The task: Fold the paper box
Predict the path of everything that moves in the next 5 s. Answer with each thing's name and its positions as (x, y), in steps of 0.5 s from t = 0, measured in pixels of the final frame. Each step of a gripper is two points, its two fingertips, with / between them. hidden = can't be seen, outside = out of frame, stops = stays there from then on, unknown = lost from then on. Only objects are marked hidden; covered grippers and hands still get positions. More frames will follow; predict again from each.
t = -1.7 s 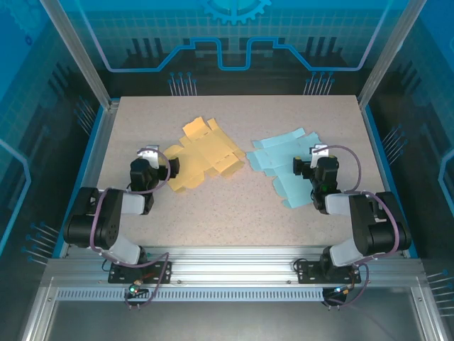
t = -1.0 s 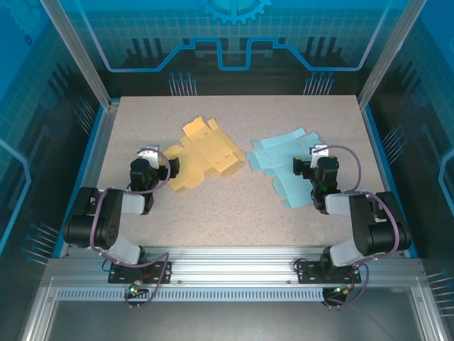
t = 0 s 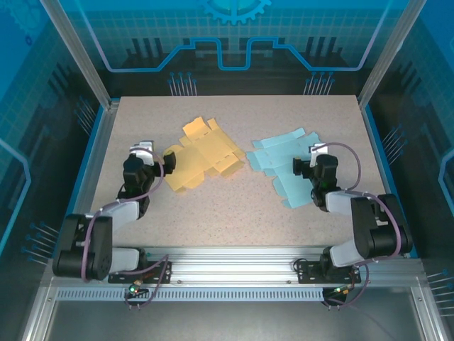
yellow paper box: (201, 154) (201, 154) (201, 154) (201, 154) (190, 159) (207, 153) (215, 154) (215, 158) (214, 160) (220, 164) (224, 170)
robot's left gripper: (145, 152)/(169, 152) (144, 119)/(169, 119) (149, 126)/(173, 123) (150, 132)/(173, 128) (150, 131)/(173, 127) (160, 118)/(182, 120) (188, 108)/(199, 128) (201, 112)/(204, 134) (207, 120)/(207, 139) (210, 131)/(210, 132) (211, 145)/(211, 145)
robot's right gripper: (299, 158)/(324, 157) (301, 138)/(326, 145) (235, 168)/(251, 174) (226, 170)/(238, 176) (224, 160)/(225, 161) (242, 145)/(242, 145) (250, 149)/(251, 149) (249, 152)/(249, 152) (248, 152)/(248, 152) (251, 150)/(251, 150) (254, 158)/(255, 157)

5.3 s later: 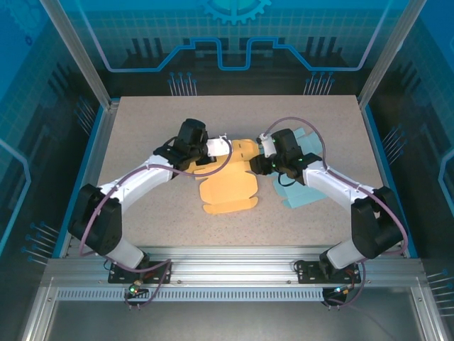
robot's right gripper: (252, 163)/(260, 160) (263, 151)/(275, 151) (243, 143)/(255, 147) (233, 145)/(242, 150) (237, 150)/(245, 154) (253, 162)/(260, 164) (248, 165)/(255, 168) (247, 165)/(254, 167) (243, 163)/(248, 165) (235, 164)/(240, 166) (250, 163)/(258, 164)

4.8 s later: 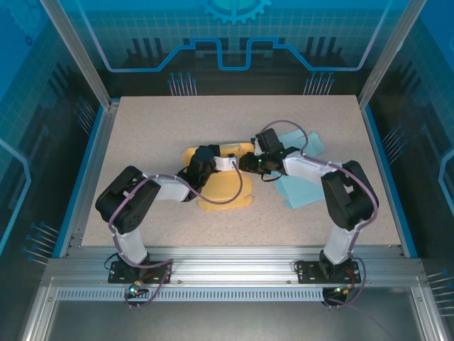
robot's left gripper: (217, 147)/(218, 148) (219, 148)/(219, 148) (220, 149)/(220, 149) (219, 150)/(219, 150) (220, 150)/(220, 150) (219, 150)/(219, 150) (219, 150)/(219, 150) (219, 149)/(219, 150) (219, 149)/(219, 149) (219, 145)/(220, 152) (192, 122)/(215, 140)
robot's right gripper: (241, 166)/(248, 167) (269, 153)/(276, 155) (258, 153)/(262, 154) (249, 161)/(253, 161) (244, 164)/(249, 164) (243, 167)/(249, 167) (238, 170)/(246, 169) (234, 166)/(242, 165) (235, 162)/(244, 159) (238, 160)/(241, 159) (238, 160)/(240, 160)

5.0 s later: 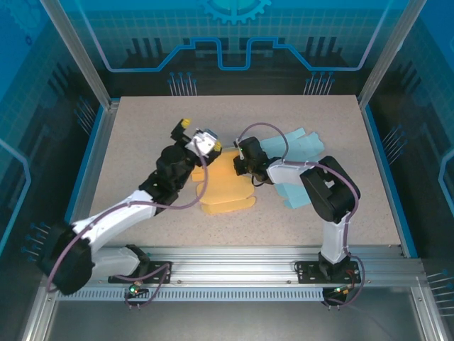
yellow paper box: (222, 180) (222, 183) (223, 185) (223, 188) (222, 188) stops
robot's left gripper: (191, 122)/(215, 139) (172, 151)/(197, 148) (190, 165)/(210, 159) (201, 164)/(217, 158) (205, 168)/(219, 161) (189, 189)/(206, 182) (191, 195)/(209, 187) (193, 189)/(213, 184) (199, 177)/(218, 174) (204, 177)/(220, 174) (189, 162)/(208, 162)
robot's right gripper: (238, 160)/(240, 160) (241, 165)/(243, 164) (241, 167)/(242, 166) (239, 168)/(241, 167) stops

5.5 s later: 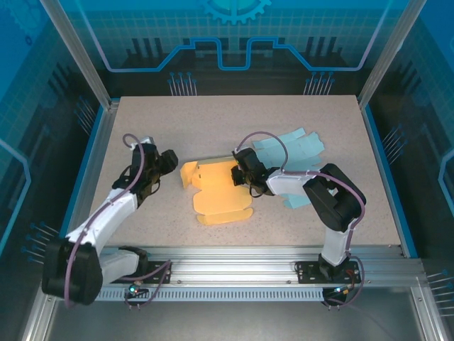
robot's left gripper: (157, 162)/(171, 155) (168, 169)/(179, 164) (179, 177)/(189, 174) (190, 177)/(200, 176) (193, 173)/(204, 173) (192, 176)/(200, 176) (190, 180)/(198, 181) (191, 182)/(202, 183) (194, 174)/(201, 174) (192, 174)/(195, 173) (189, 176)/(191, 176)
robot's right gripper: (236, 170)/(238, 170) (236, 170)/(238, 170) (236, 169)/(237, 168) (236, 169)/(237, 168) (237, 168)/(239, 167) (236, 169)/(238, 168) (235, 169)/(237, 168) (234, 169)/(236, 168) (234, 169)/(235, 168) (231, 170)/(232, 170) (227, 167)/(229, 166)

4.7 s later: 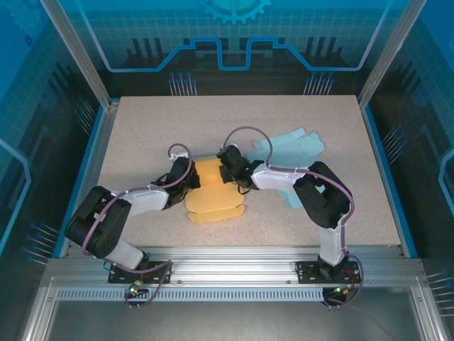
yellow paper box: (213, 188) (216, 187) (218, 185) (218, 185) (217, 185) (218, 189) (220, 193) (222, 195) (224, 194) (224, 191) (219, 190)
robot's left gripper: (190, 174)/(193, 174) (189, 178)/(192, 177) (191, 177)/(192, 177) (191, 177)/(192, 177) (188, 175)/(191, 174) (189, 174)/(191, 173) (183, 177)/(195, 175) (169, 171)/(186, 165) (175, 187)/(192, 181) (168, 184)/(186, 177) (176, 188)/(192, 182)
robot's right gripper: (229, 168)/(230, 168) (228, 166)/(230, 165) (229, 164)/(231, 163) (230, 166)/(232, 165) (231, 169)/(232, 169) (231, 169)/(232, 169) (233, 175)/(234, 175) (236, 181)/(237, 180) (236, 182)/(237, 181) (243, 181)/(244, 180) (233, 184)/(242, 177)

